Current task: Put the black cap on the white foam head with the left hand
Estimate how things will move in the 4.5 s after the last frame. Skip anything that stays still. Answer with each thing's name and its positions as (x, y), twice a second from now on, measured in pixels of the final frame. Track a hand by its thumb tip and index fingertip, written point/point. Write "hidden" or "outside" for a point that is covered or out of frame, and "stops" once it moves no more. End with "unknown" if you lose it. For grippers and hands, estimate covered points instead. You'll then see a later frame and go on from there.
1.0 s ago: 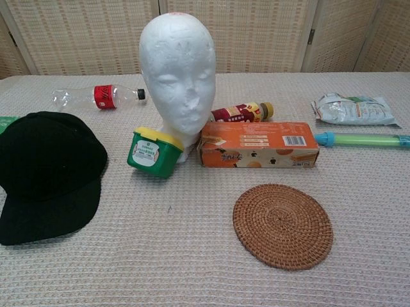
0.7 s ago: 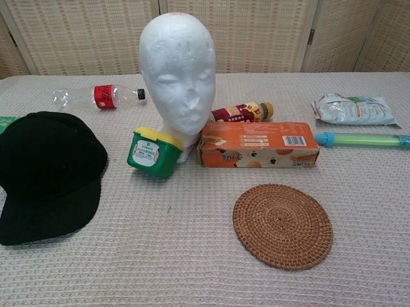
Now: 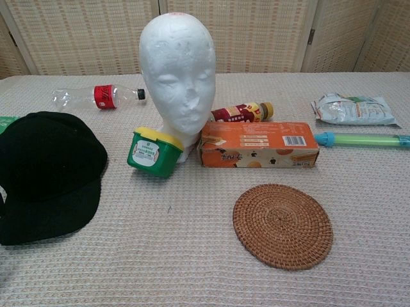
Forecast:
black baseball cap: (47, 175) (47, 175) (47, 175) (47, 171) (44, 144) (39, 82) (54, 14) (149, 6) (168, 32) (169, 49)
left robot hand: (0, 262)/(0, 216) (34, 262)/(33, 230) (56, 251)/(56, 232) (46, 230)/(42, 215) (28, 210)/(22, 200) outside outside outside (105, 51)/(95, 28) (97, 82)/(40, 68)

